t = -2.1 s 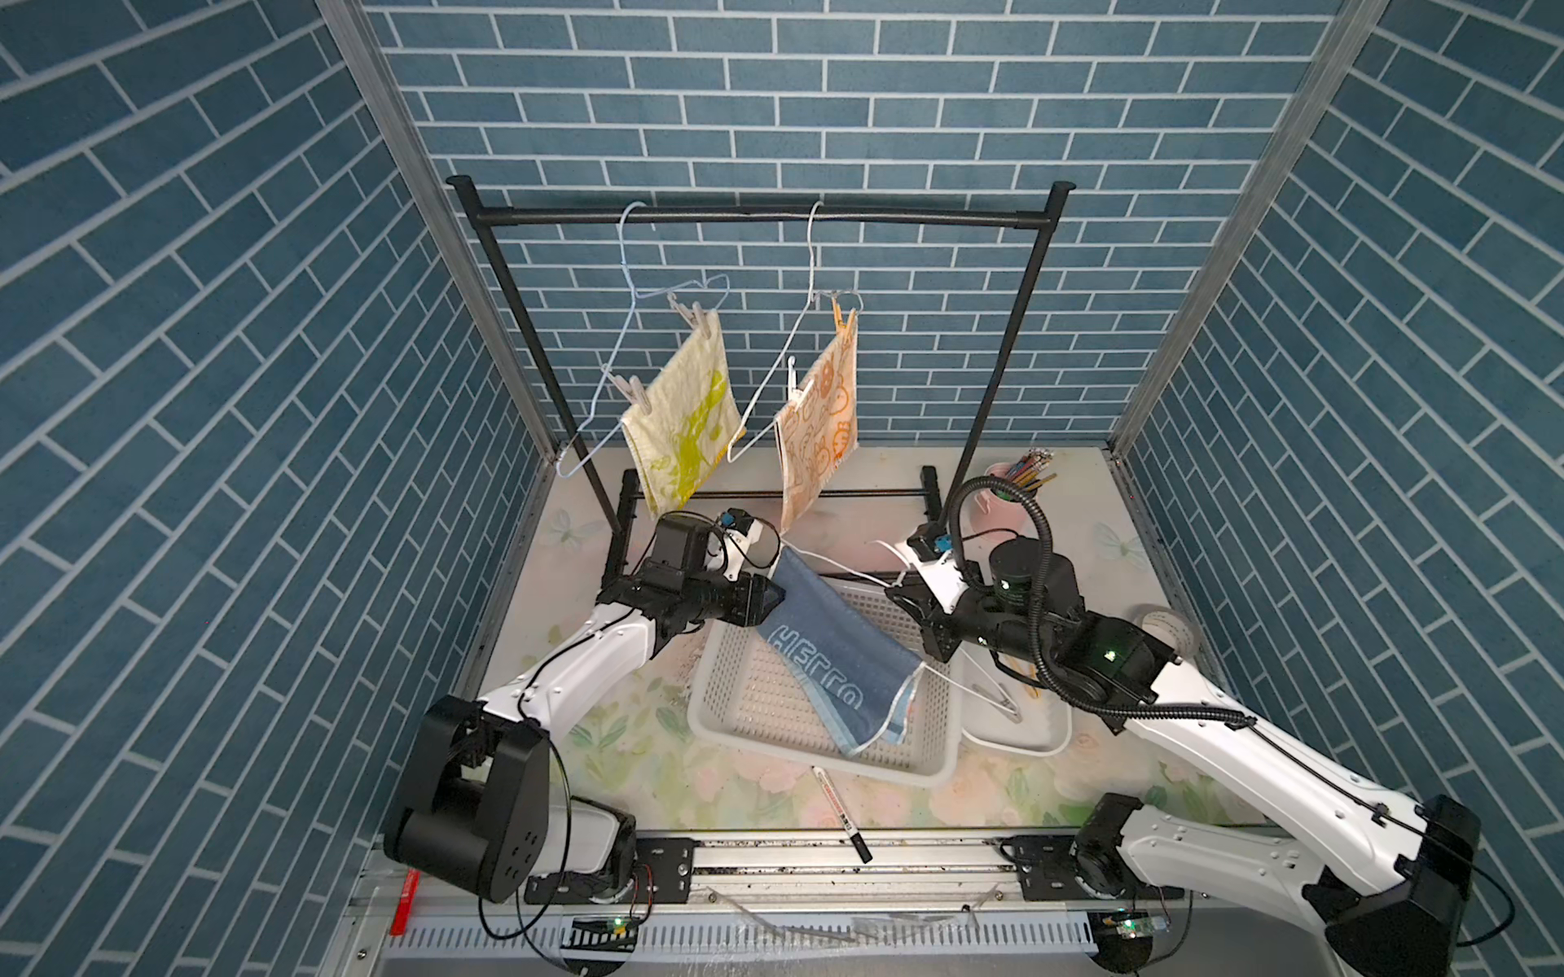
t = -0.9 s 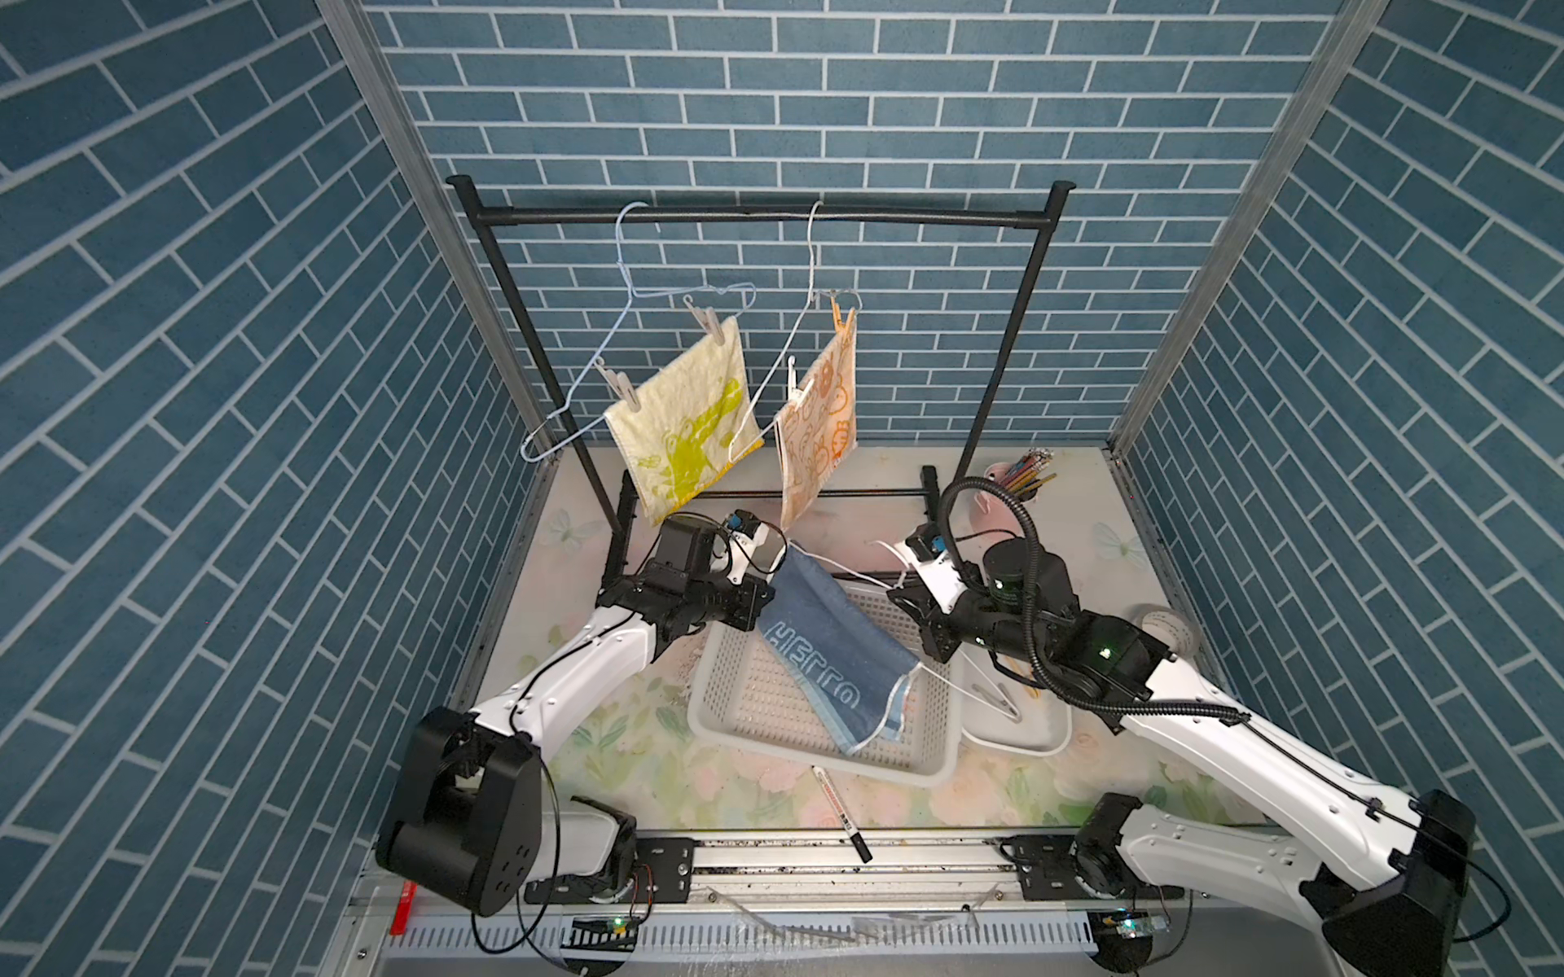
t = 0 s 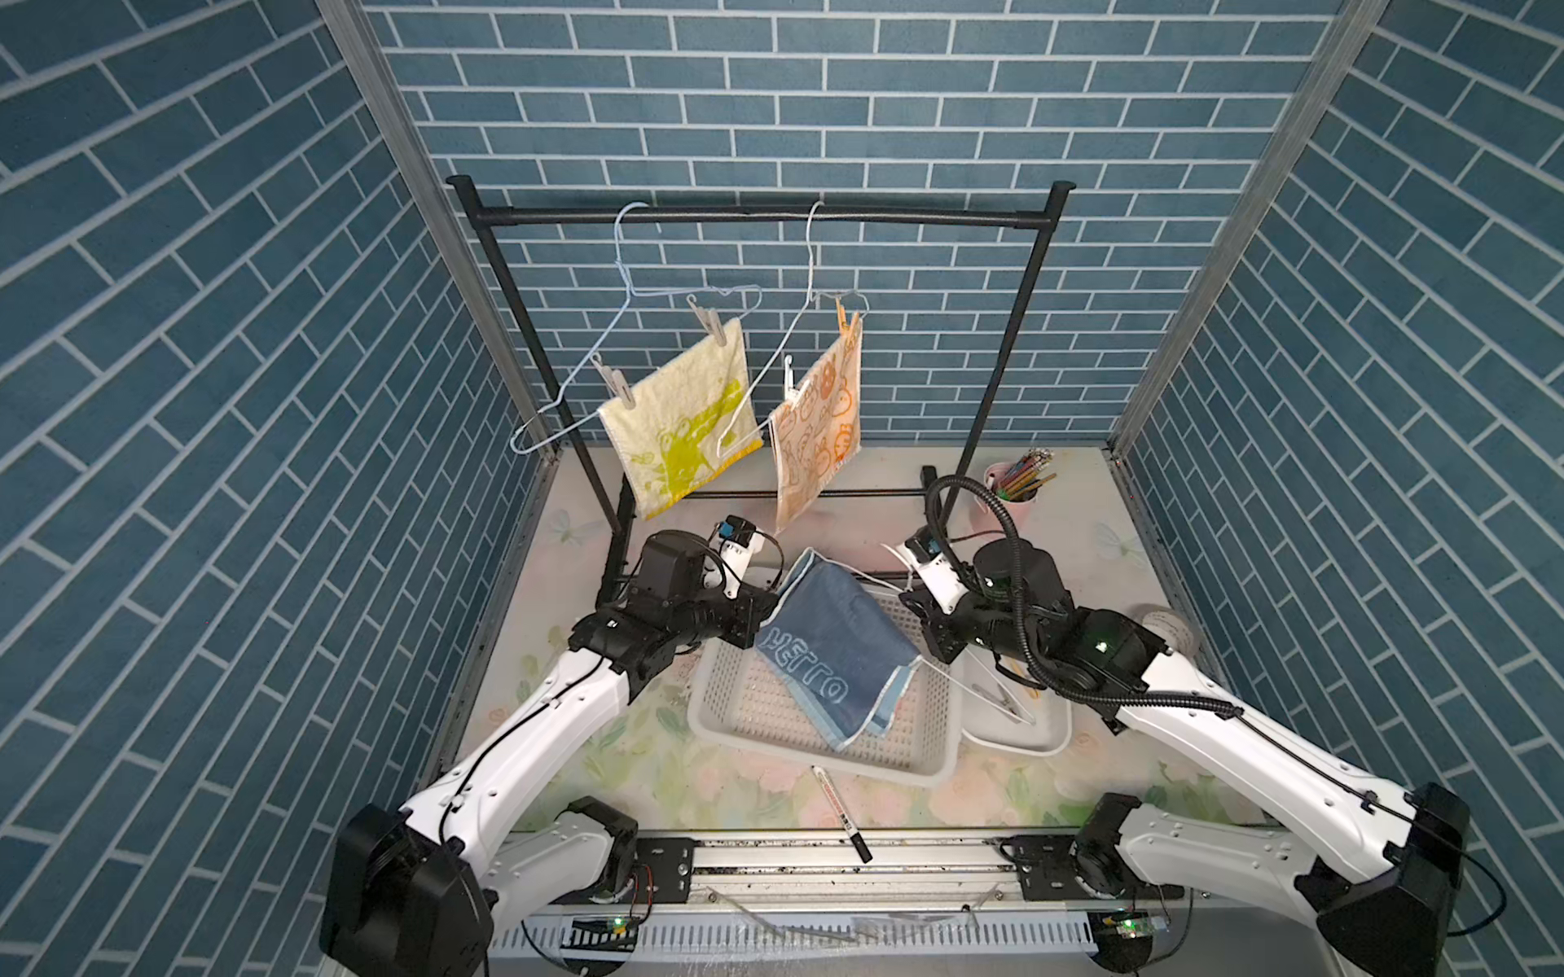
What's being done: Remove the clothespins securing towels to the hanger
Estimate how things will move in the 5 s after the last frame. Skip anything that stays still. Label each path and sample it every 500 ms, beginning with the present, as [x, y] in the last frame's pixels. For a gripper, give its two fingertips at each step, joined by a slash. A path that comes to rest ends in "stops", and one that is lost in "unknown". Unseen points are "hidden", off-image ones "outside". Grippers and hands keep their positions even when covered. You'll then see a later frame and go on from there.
blue towel: [836, 650] [836, 650] [837, 652] [833, 637] [791, 607] [743, 596] [785, 653] [811, 696] stops
white wire hanger: [899, 618] [899, 618] [899, 618] [900, 618] [917, 615] [942, 608] [942, 593] [934, 588] [918, 601] [905, 614] [896, 614]
robot's left gripper: [776, 599]/[777, 600] [761, 599]/[786, 609] [790, 609]/[796, 612] [795, 576]/[796, 576] [765, 489]/[767, 491] [763, 461]/[764, 462] [799, 555]/[800, 556] [754, 544]/[792, 573] [786, 519]/[813, 562] [840, 533]/[849, 573] [843, 554]/[843, 557]
robot's right gripper: [904, 595]/[905, 594] [904, 597]/[906, 595] [904, 597]/[906, 595] [910, 601]/[912, 599] [920, 590]/[922, 588] [936, 585]/[938, 583] [942, 572]/[944, 571] [942, 570]/[944, 568] [899, 567]/[901, 565] [879, 577]/[880, 576] [875, 576]/[876, 574]

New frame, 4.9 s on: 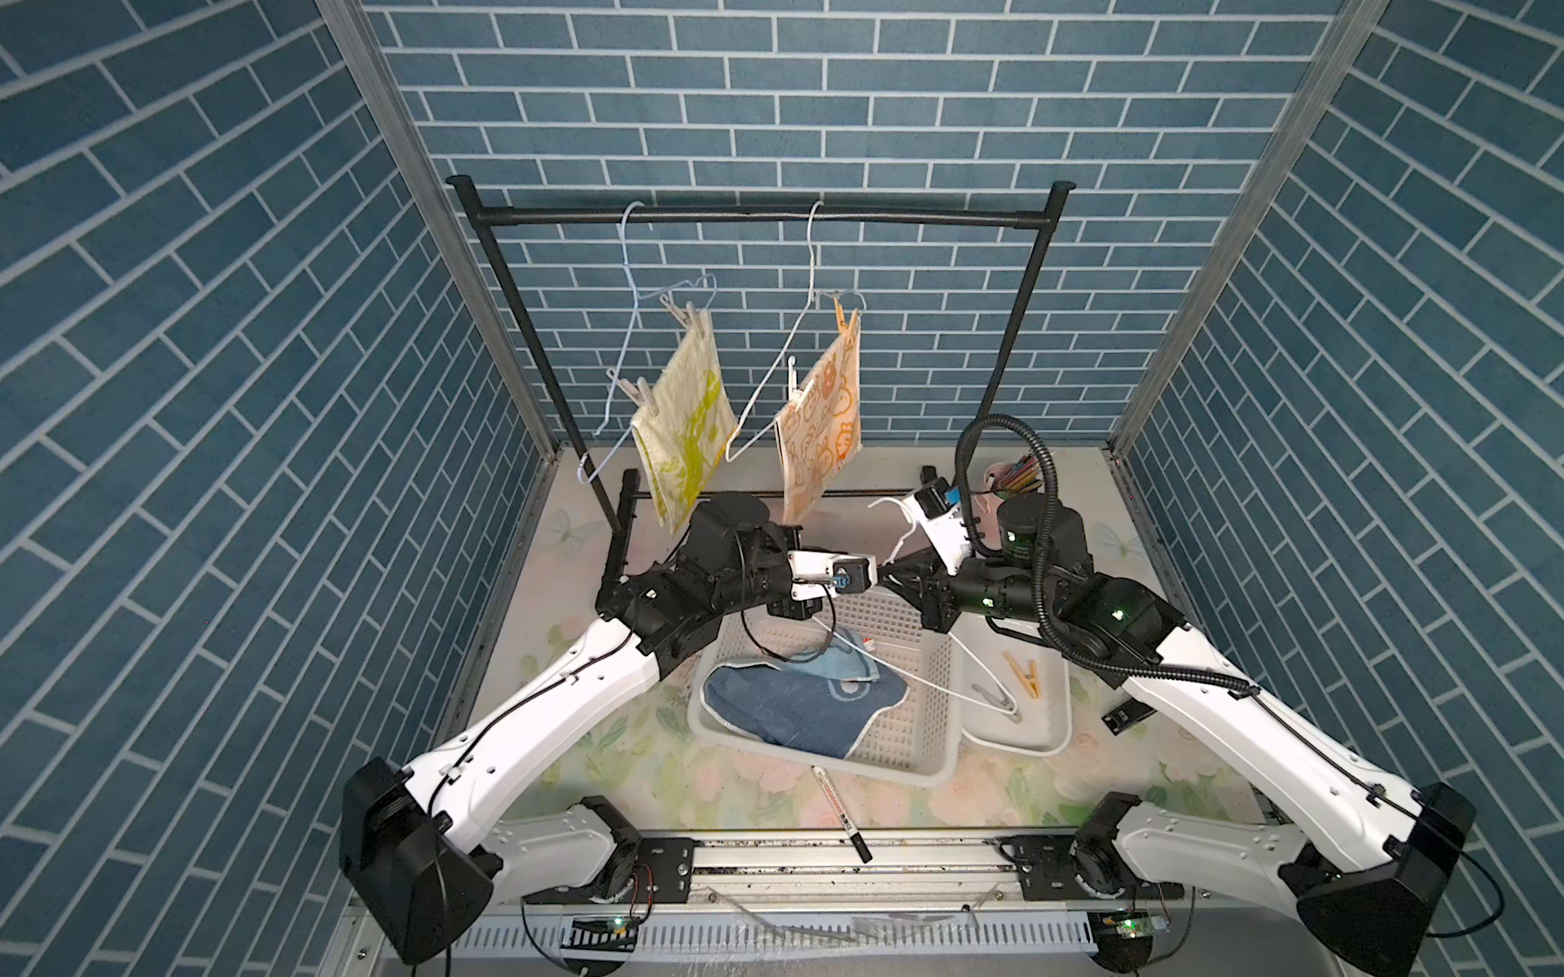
white wire hanger: [897, 616] [889, 601] [897, 595] [908, 587] [956, 523] [949, 364] [968, 331] [974, 349] [990, 341] [957, 337] [964, 339]
robot's left gripper: [843, 553]/[843, 556] [832, 550]/[832, 553] [830, 548]/[831, 551] [798, 510]/[819, 559] [714, 527]/[759, 565] [671, 563]/[725, 591] [679, 566]/[731, 595] [681, 566]/[732, 596] [679, 565]/[731, 595] [665, 568]/[721, 592] [665, 569]/[720, 594]
robot's right gripper: [875, 574]/[876, 572] [904, 626]/[927, 597] [942, 626]/[943, 625] [973, 625]/[974, 623] [1024, 572]/[1026, 572] [983, 413]/[985, 412] [981, 360]/[982, 360] [970, 382]/[997, 378] [1020, 349]/[1080, 340] [907, 348]/[944, 345] [812, 312]/[843, 314]

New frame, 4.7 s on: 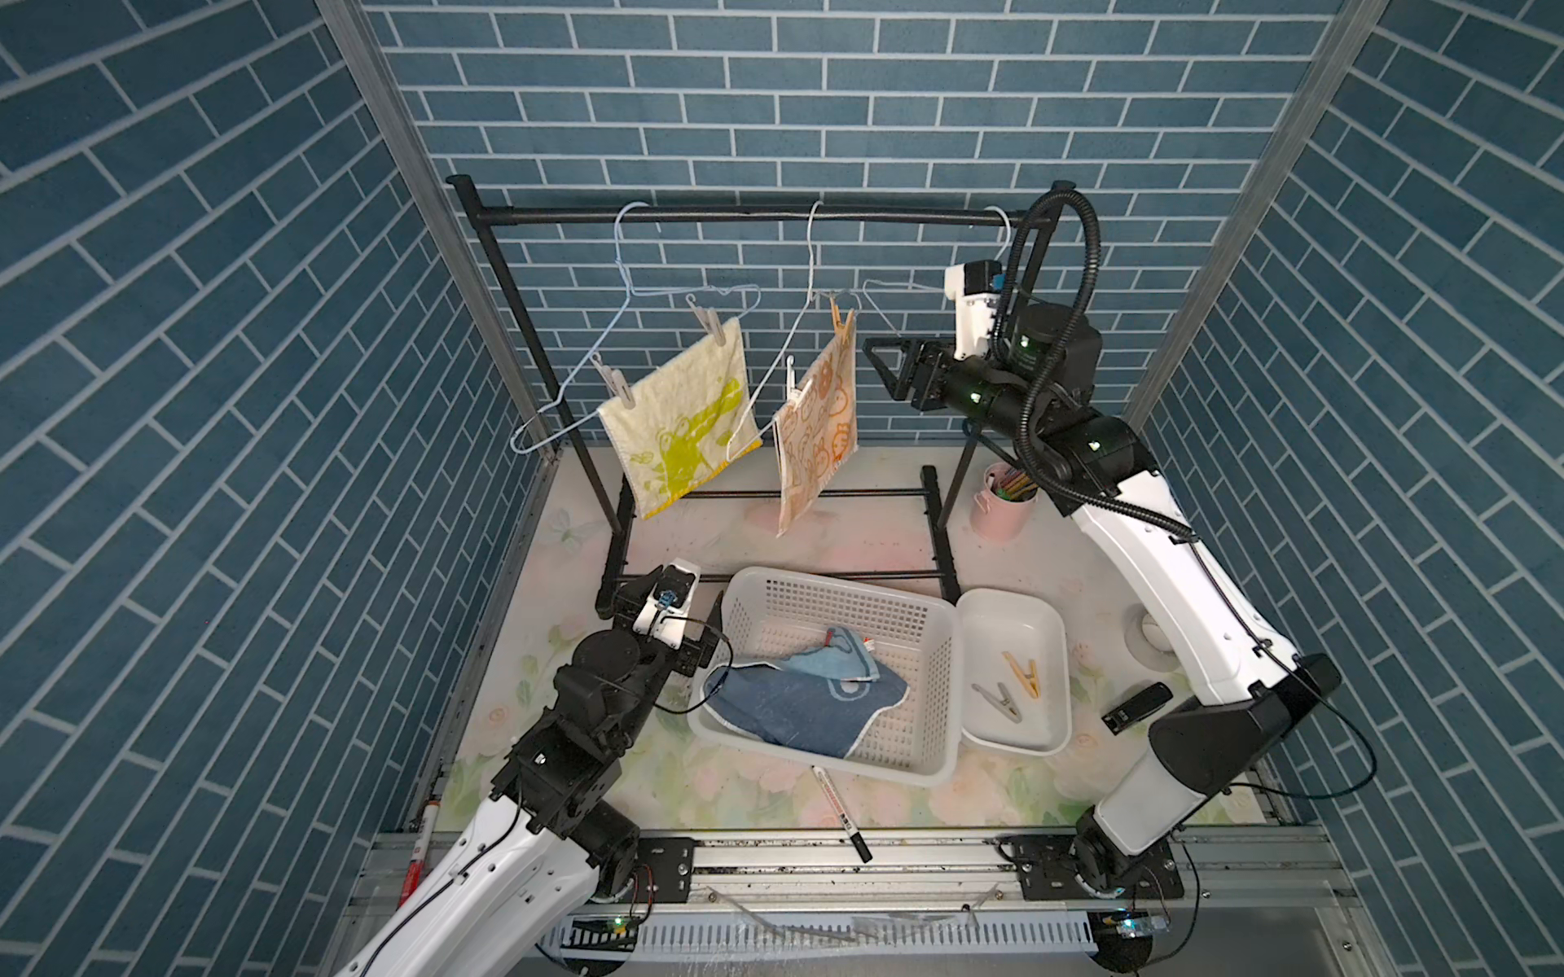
orange patterned towel: [819, 423] [820, 423] [830, 404] [830, 407] [822, 452] [878, 542] [900, 620] [896, 625] [891, 620] [885, 628] [877, 644]
white wire hanger: [799, 347] [799, 347] [805, 340] [810, 333] [813, 376] [882, 469] [899, 551] [897, 553] [894, 546] [887, 553] [877, 564]
white clothespin: [792, 383] [797, 385] [809, 392] [800, 418] [817, 476] [904, 565] [932, 633] [932, 639] [928, 634] [919, 638] [909, 644]
orange clothespin: [838, 315] [836, 312] hidden [828, 310] [828, 343] [879, 419] [890, 497] [884, 499] [881, 497] [868, 509] [845, 526]
robot's left gripper: [665, 569]/[721, 594] [665, 569]/[720, 594] [665, 569]/[721, 595] [665, 569]/[720, 595] [658, 567]/[715, 592] [670, 526]/[722, 555] [766, 468]/[808, 513] [844, 415]/[879, 462] [871, 397]/[896, 433] [886, 424]/[889, 430] [854, 448]/[855, 451]
robot's right gripper: [866, 344]/[900, 343] [789, 312]/[818, 316] [776, 329]/[782, 330] [776, 329]/[777, 329] [786, 362]/[786, 362] [861, 450]/[861, 449] [883, 529]/[883, 529] [882, 526]/[883, 526] [880, 523]/[880, 523] [875, 520]/[875, 520] [901, 515]/[914, 506]

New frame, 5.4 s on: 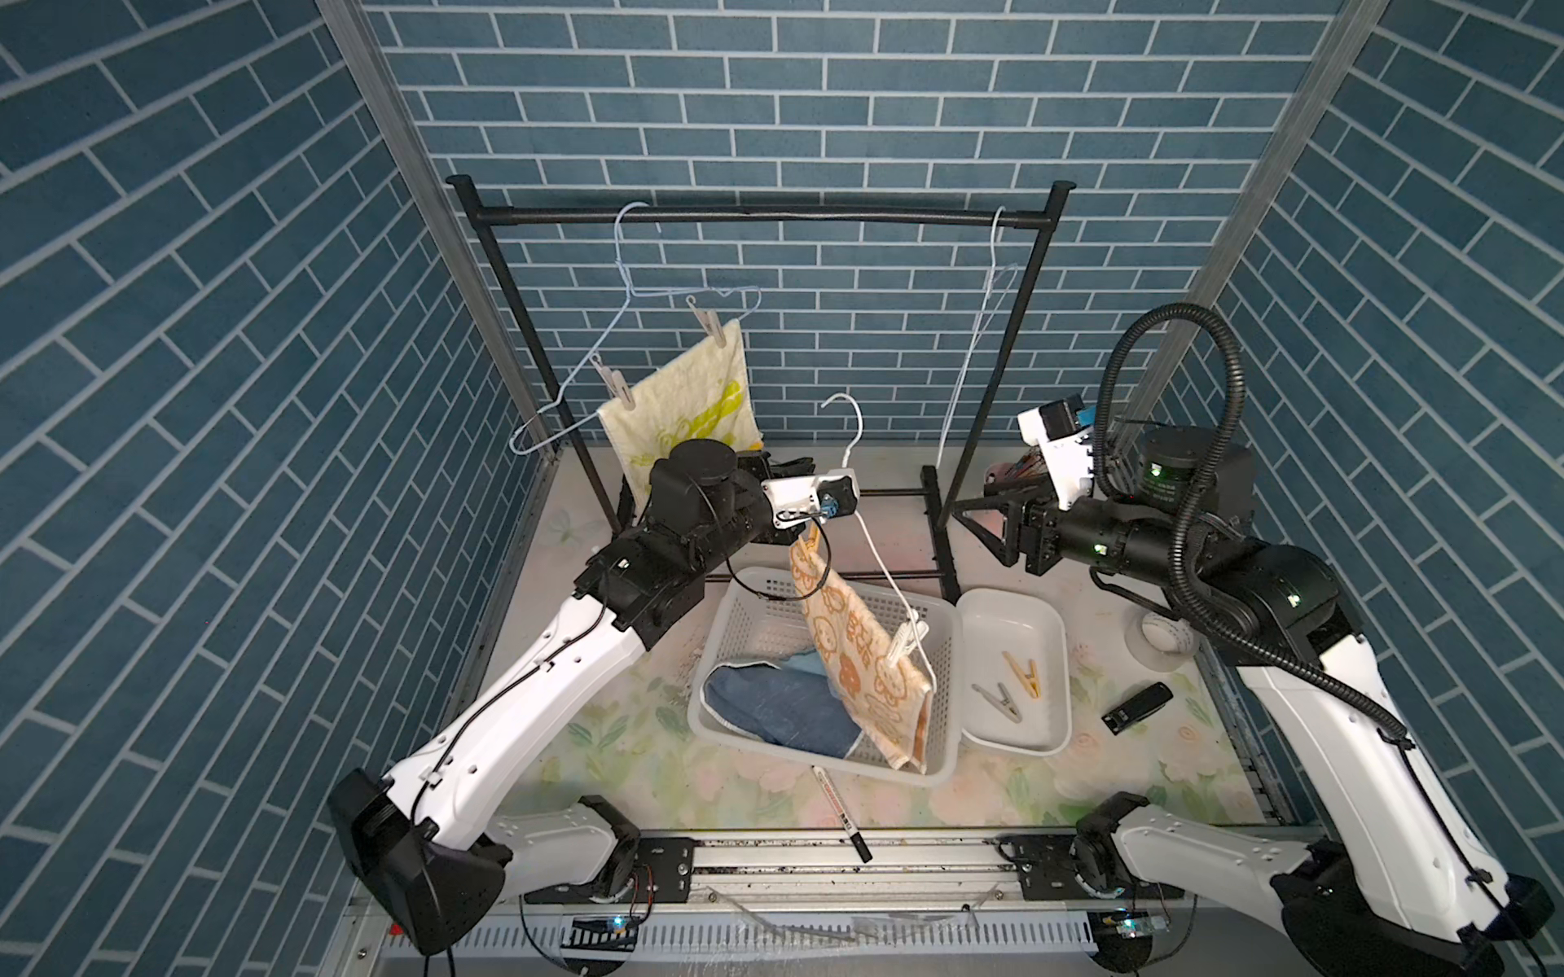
white wire hanger: [863, 559] [865, 546] [864, 532] [845, 529] [829, 527] stops
white clothespin: [907, 640] [923, 621] [936, 602] [932, 576] [921, 557] [919, 551] [910, 551] [891, 560] stops
orange clothespin: [811, 535] [811, 538] [811, 543] [801, 557] [790, 562] [787, 562] [787, 562] hidden hidden hidden hidden
robot's left gripper: [809, 461]/[810, 464] [796, 469]/[797, 471] [783, 477]/[785, 479] [766, 503]/[767, 506] [749, 515]/[751, 517] stops
robot's right gripper: [954, 507]/[983, 491] [905, 547]/[922, 532] [892, 554]/[914, 537] [934, 544]/[963, 518] [927, 617]/[952, 574] [892, 591]/[922, 548] [886, 575]/[919, 539] [863, 602]/[883, 567] [903, 608]/[924, 554] [884, 607]/[895, 554] [886, 590]/[900, 537]

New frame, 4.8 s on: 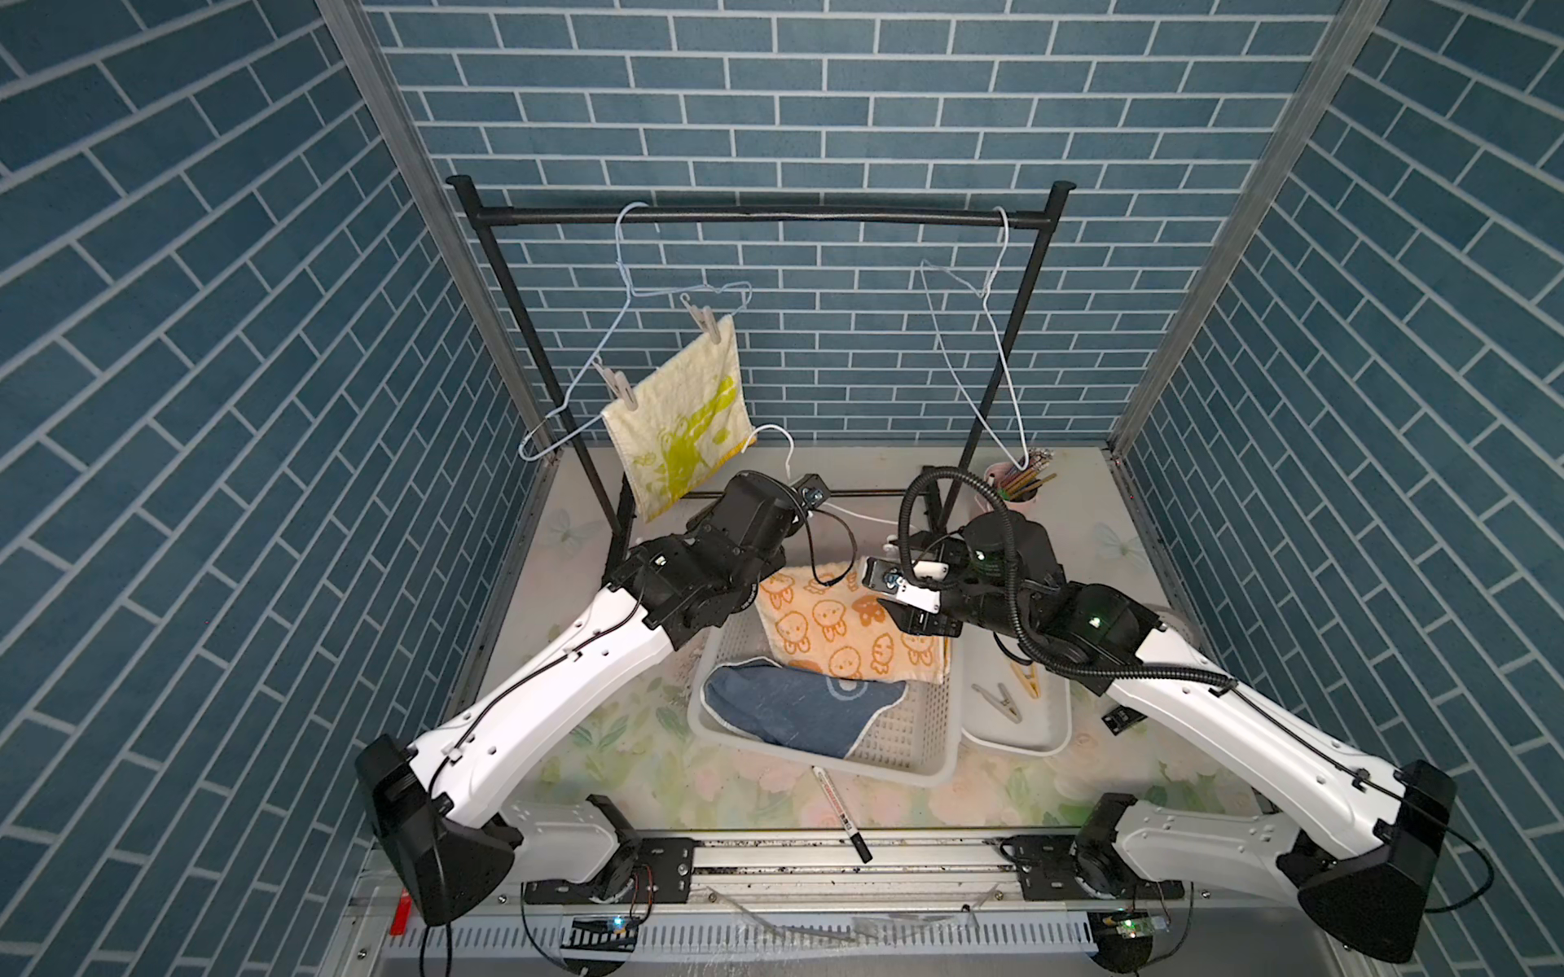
white clothespin: [892, 562] [892, 552] [889, 551] [889, 558] [889, 554] [889, 555] [887, 560] [889, 563] [895, 566] [932, 589] [972, 630]
robot's right gripper: [882, 596]/[894, 544] [889, 587]/[904, 535] [878, 582]/[895, 533] [886, 605]/[894, 570] [895, 589]/[915, 542] [872, 580]/[894, 535] [875, 595]/[885, 560] [881, 576]/[885, 558] [882, 575]/[886, 559] [939, 575]/[946, 559] [1026, 641]/[1031, 626]

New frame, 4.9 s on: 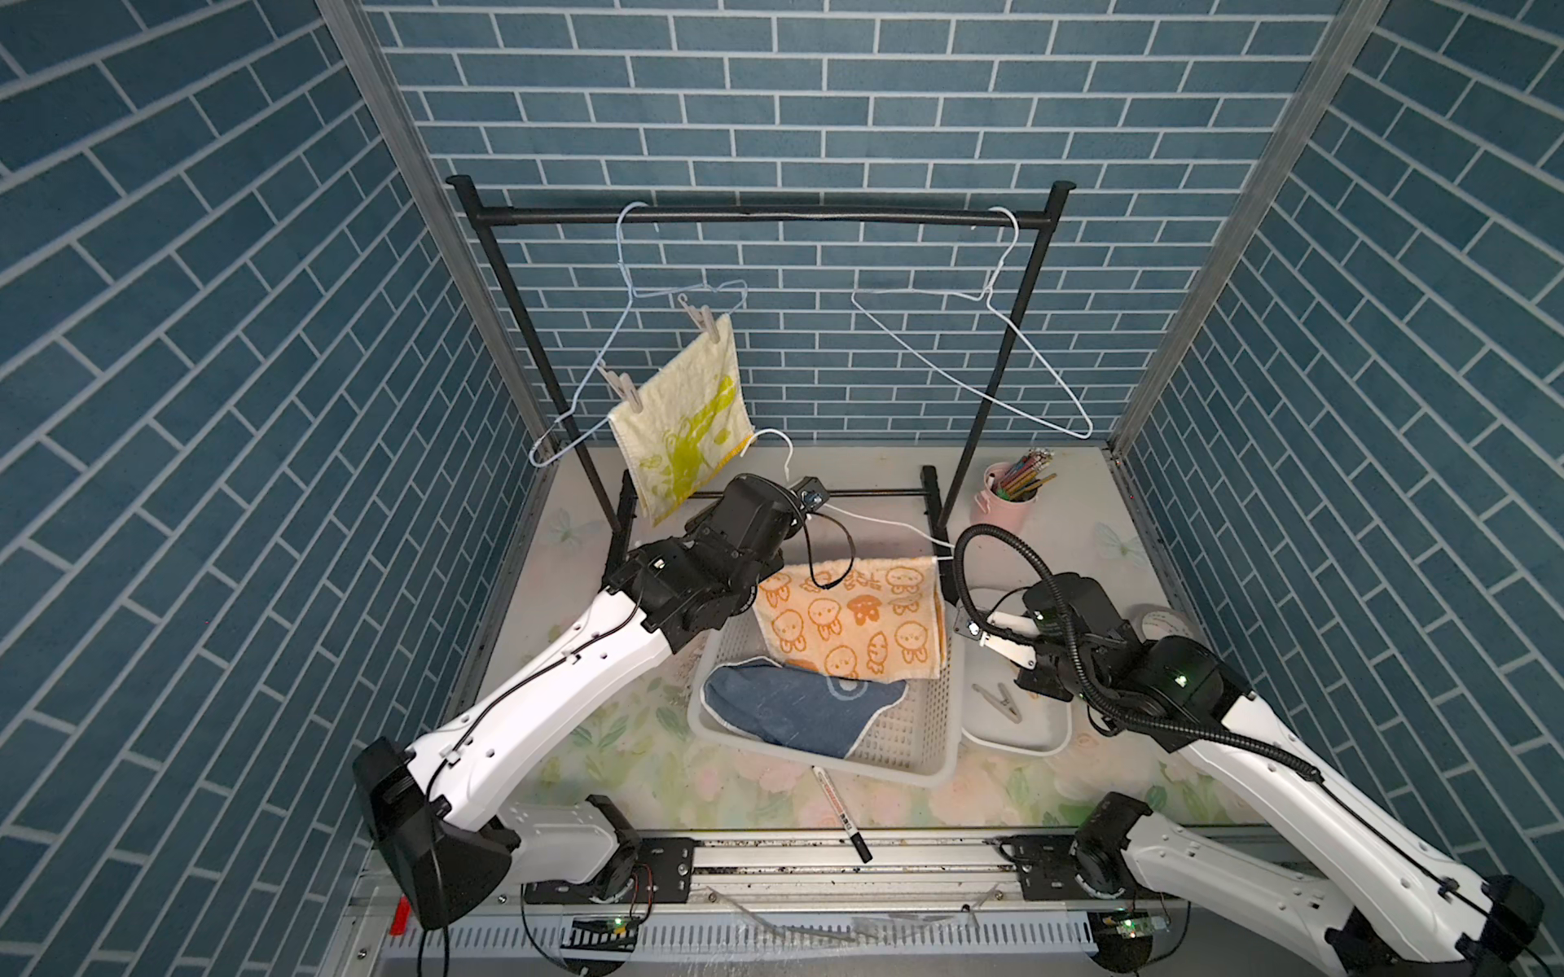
white wire hanger: [819, 528] [819, 528] [821, 530] [829, 532] [840, 530] [844, 527] [848, 525] [851, 534] [855, 539] [856, 530] [847, 519]
white clothespin: [970, 628] [985, 647] stops
robot's left gripper: [740, 516]/[742, 518] [739, 517]/[741, 519] [739, 517]/[741, 519] [751, 508]/[752, 510] [770, 503]/[771, 505] [775, 504]/[776, 506] [779, 500]/[780, 502] [770, 491]/[786, 516] [746, 511]/[760, 529] [765, 537]/[766, 539] [759, 532]/[760, 534]
robot's right gripper: [1020, 635]/[1024, 620] [1028, 655]/[1039, 626] [1018, 636]/[1040, 596] [938, 579]/[963, 536] [882, 547]/[893, 517] [854, 518]/[860, 504] [840, 509]/[842, 503] [840, 517]/[841, 516] [846, 524]/[846, 523] [843, 521]/[847, 504] [815, 514]/[819, 494]

